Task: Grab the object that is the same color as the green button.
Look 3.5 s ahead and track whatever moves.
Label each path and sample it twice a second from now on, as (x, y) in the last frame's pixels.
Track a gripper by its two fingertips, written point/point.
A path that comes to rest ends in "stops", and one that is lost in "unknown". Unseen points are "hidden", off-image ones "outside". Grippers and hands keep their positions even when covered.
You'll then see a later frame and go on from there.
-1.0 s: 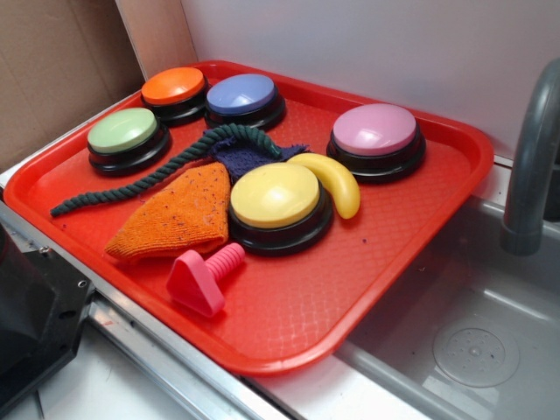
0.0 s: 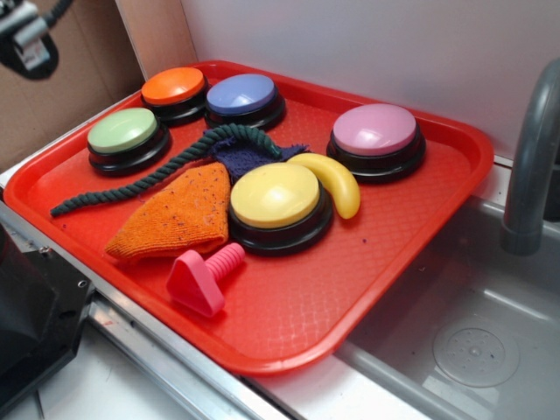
dark green rope: (178, 162) (178, 162) (178, 162) (178, 162) (177, 163) (176, 163) (169, 157) (165, 153)
robot's right gripper: (12, 47)/(47, 67) (36, 114)/(67, 140) (69, 163)/(99, 189) (83, 184)/(113, 214) (98, 192)/(128, 222) (105, 198)/(129, 219) (111, 206)/(123, 216) (112, 163)/(124, 169)

